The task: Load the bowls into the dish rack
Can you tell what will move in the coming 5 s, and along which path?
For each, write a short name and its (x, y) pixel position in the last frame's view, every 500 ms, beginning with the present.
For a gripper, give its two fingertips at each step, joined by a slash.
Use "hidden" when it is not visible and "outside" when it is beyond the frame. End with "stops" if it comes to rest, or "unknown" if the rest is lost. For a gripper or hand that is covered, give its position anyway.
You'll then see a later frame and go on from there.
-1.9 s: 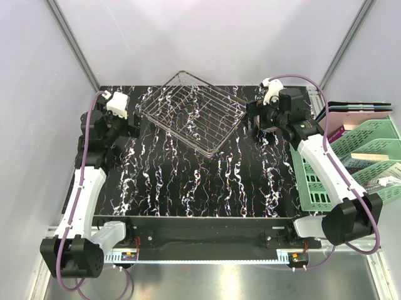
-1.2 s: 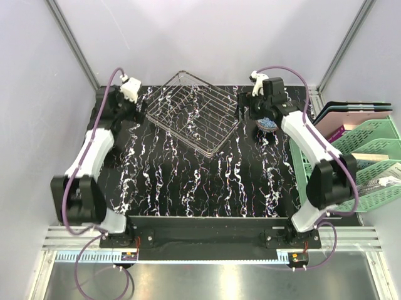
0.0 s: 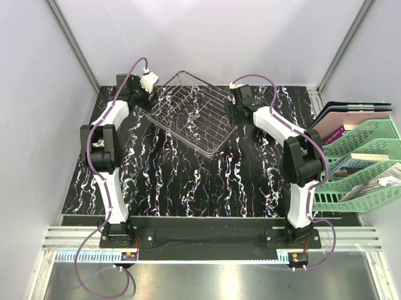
wire dish rack: (194, 113) (194, 113) (195, 114) (199, 116) (204, 120) (208, 121) stops
robot's left gripper: (142, 94)/(154, 103) (148, 101)/(155, 107) (148, 104)/(154, 110) (149, 116)/(154, 122) (155, 132)/(159, 137) (160, 134)/(164, 139) (161, 129)/(168, 137) (156, 112)/(167, 123) (143, 111)/(158, 124) (129, 114)/(146, 125) (120, 118)/(138, 126)
robot's right gripper: (230, 124)/(243, 121) (234, 120)/(244, 118) (237, 116)/(244, 114) (238, 110)/(246, 108) (239, 107)/(248, 104) (242, 106)/(251, 103) (239, 106)/(254, 101) (246, 93)/(264, 89) (264, 113)/(282, 110) (273, 121)/(290, 109) (268, 135)/(278, 118)

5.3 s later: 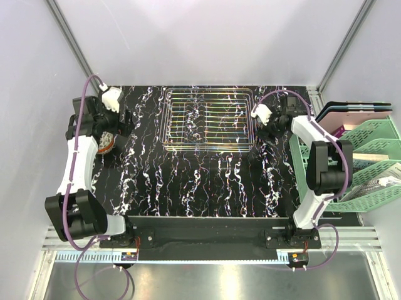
blue and white floral bowl: (268, 121) (268, 121) (268, 121) (267, 136) (266, 151) (258, 164) (228, 168) (195, 170) hidden hidden hidden
robot's left gripper: (115, 119)/(134, 126) (112, 120)/(131, 126) (111, 120)/(131, 126) (111, 120)/(131, 126) (111, 119)/(131, 125) (108, 118)/(129, 124) (106, 118)/(126, 124) (103, 118)/(124, 123) (95, 120)/(117, 122) (95, 121)/(117, 124) (97, 125)/(119, 127)
robot's right gripper: (266, 142)/(274, 125) (266, 138)/(273, 122) (268, 133)/(271, 126) (272, 132)/(273, 131) (273, 156)/(274, 155) (259, 181)/(259, 179) (241, 191)/(240, 189) (203, 184)/(202, 182) (171, 173)/(170, 171) (154, 175)/(153, 173) (147, 174)/(142, 155)

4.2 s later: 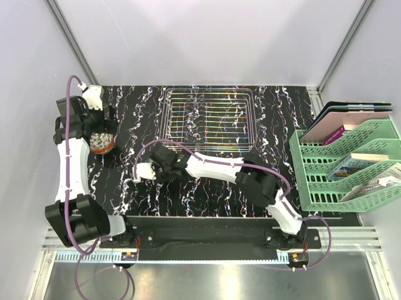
robot's left gripper: (95, 120)/(117, 123) (96, 123)/(118, 126) (99, 127)/(120, 129) (108, 138)/(128, 140) (116, 152)/(136, 153) (124, 160)/(143, 161) (129, 163)/(141, 163) (135, 162)/(138, 162) (136, 159)/(136, 159) (134, 152)/(134, 152) (132, 149)/(132, 149)
robot's right gripper: (163, 176)/(163, 174) (149, 174)/(146, 163) (149, 173)/(145, 153) (164, 158)/(165, 134) (206, 153)/(213, 130) (213, 152)/(220, 130) stops

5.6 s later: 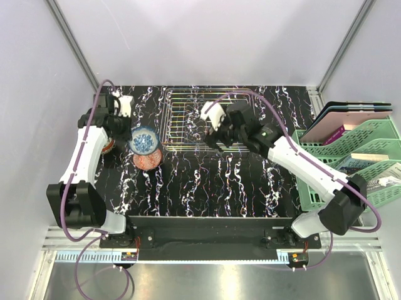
blue and white floral bowl: (143, 141) (156, 131) (171, 129) (175, 128) (177, 127) (178, 126) (180, 126) (180, 125) (185, 123) (198, 115) (212, 107)
robot's left gripper: (131, 138)/(131, 138) (147, 126)/(147, 126) (163, 122)/(163, 122) (169, 120)/(169, 120) (171, 119)/(171, 119) (172, 117)/(172, 117) (174, 118)/(174, 118) (174, 116)/(174, 116) (169, 111)/(178, 118) (140, 106)/(152, 110) (125, 126)/(138, 128)
robot's right gripper: (209, 145)/(221, 125) (190, 131)/(200, 121) (187, 125)/(191, 125) (190, 119)/(191, 122) (190, 121)/(191, 124) (190, 121)/(190, 125) (188, 123)/(188, 126) (188, 121)/(187, 124) (188, 123)/(187, 127) (188, 124)/(194, 123) (207, 108)/(217, 97)

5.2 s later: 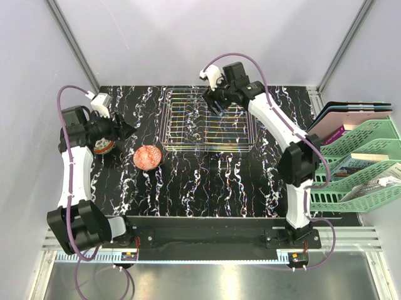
blue and white floral bowl: (216, 105) (209, 104) (199, 105) (195, 105) hidden hidden hidden hidden (193, 104) stops
robot's left gripper: (124, 127)/(136, 129) (122, 134)/(134, 136) (119, 135)/(130, 136) (118, 137)/(129, 138) (119, 142)/(129, 143) (119, 144)/(129, 145) (119, 145)/(129, 145) (119, 148)/(129, 147) (125, 158)/(136, 156) (132, 157)/(141, 155) (138, 158)/(138, 158)
robot's right gripper: (210, 109)/(220, 97) (208, 105)/(216, 92) (199, 108)/(205, 94) (195, 112)/(199, 98) (194, 114)/(195, 99) (193, 111)/(195, 92) (192, 105)/(194, 85) (195, 114)/(198, 95) (190, 105)/(199, 85) (199, 117)/(209, 97) (203, 127)/(214, 107)

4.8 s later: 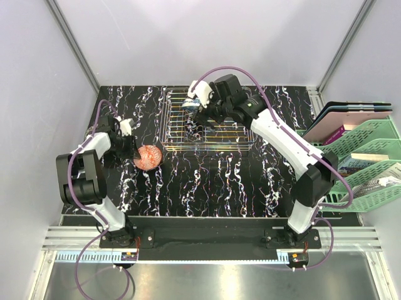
red patterned bowl: (147, 157) (147, 157) (148, 149) (153, 138) (166, 133) (170, 131) (171, 130) (172, 130) (173, 134) (182, 130) hidden
robot's left gripper: (138, 157)/(140, 157) (138, 159)/(138, 159) (141, 145)/(141, 145) (148, 133)/(148, 133) (162, 126)/(162, 126) (166, 125)/(166, 125) (167, 124)/(167, 124) (167, 124)/(167, 124) (163, 120)/(171, 125) (131, 116)/(146, 120) (120, 126)/(136, 127)
robot's right gripper: (203, 124)/(213, 104) (201, 129)/(212, 110) (184, 139)/(194, 127) (181, 126)/(185, 129) (180, 124)/(182, 129) (180, 126)/(182, 131) (178, 128)/(180, 133) (179, 128)/(180, 133) (178, 133)/(181, 136) (186, 131)/(194, 127) (206, 123)/(216, 112)

